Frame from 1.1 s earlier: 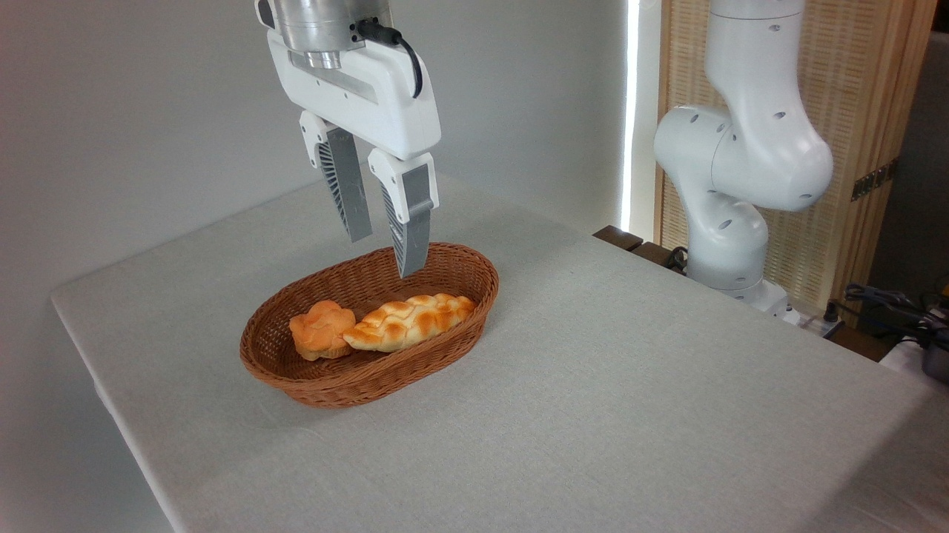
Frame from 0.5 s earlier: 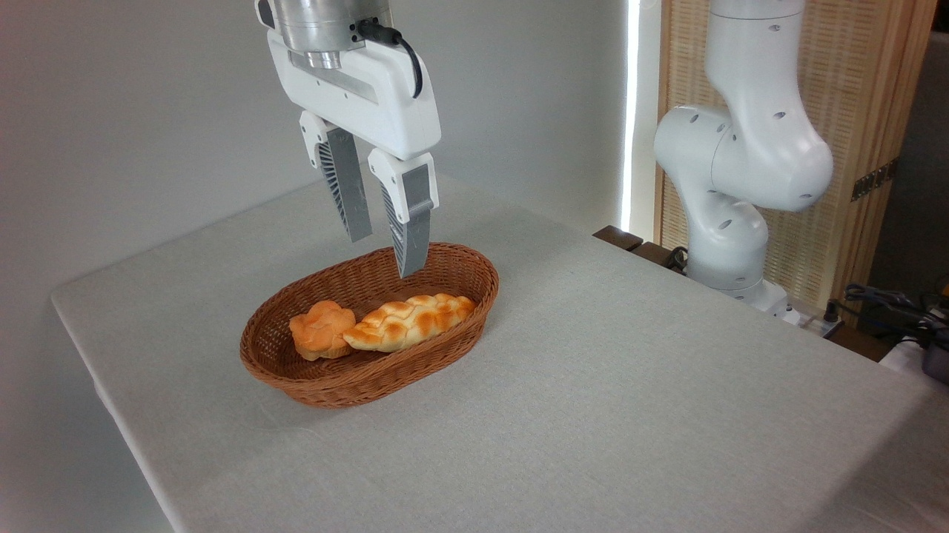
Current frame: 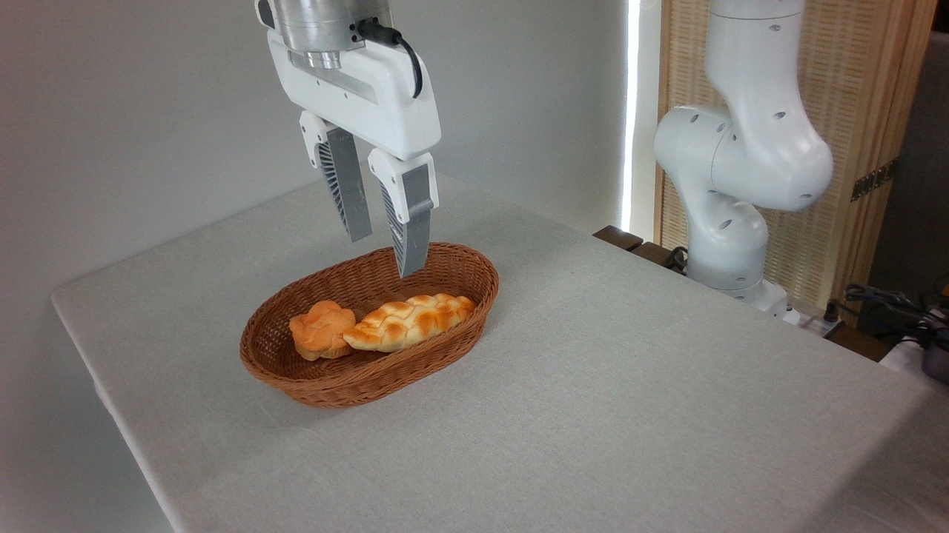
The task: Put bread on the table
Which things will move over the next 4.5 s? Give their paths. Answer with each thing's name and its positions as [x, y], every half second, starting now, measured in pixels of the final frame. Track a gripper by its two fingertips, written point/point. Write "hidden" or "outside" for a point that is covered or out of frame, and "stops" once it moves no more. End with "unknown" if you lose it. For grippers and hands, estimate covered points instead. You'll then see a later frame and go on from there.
flower-shaped orange bun: [322, 330] [322, 330] [322, 331] [322, 332] [322, 333] [356, 378] [390, 423] [412, 451] [416, 453] [420, 455]
robot gripper: [360, 237]/[411, 274] [320, 248]/[353, 289] [312, 271]/[336, 306] [312, 298]/[330, 324] [313, 324]/[323, 342] [343, 367]/[359, 388] [373, 410]/[394, 433] [385, 407]/[414, 434] [368, 337]/[413, 368] [351, 266]/[411, 302]

